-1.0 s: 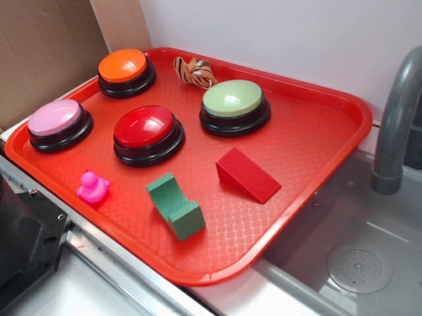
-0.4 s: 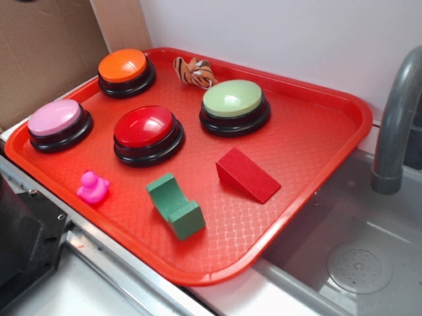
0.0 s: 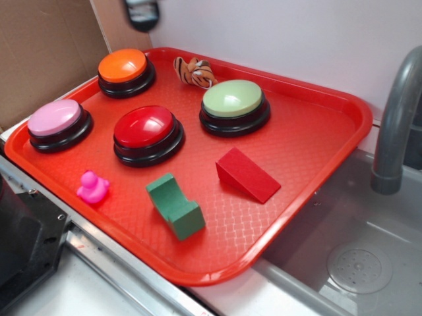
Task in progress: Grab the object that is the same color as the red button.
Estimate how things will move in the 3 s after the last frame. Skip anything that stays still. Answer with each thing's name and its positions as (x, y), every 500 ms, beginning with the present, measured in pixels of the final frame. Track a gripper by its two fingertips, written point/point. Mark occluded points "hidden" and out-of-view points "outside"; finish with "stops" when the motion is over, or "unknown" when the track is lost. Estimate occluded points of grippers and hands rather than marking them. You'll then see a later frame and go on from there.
red wedge block: (245, 174) (245, 174) (245, 174) (244, 177) (238, 176) (224, 170) (209, 165)
robot's right gripper: outside/(160, 21) (238, 56)/(211, 87) (252, 124)/(204, 152) (257, 155)/(217, 184) (255, 169)/(217, 198) (244, 167)/(218, 190) (207, 148)/(191, 171)

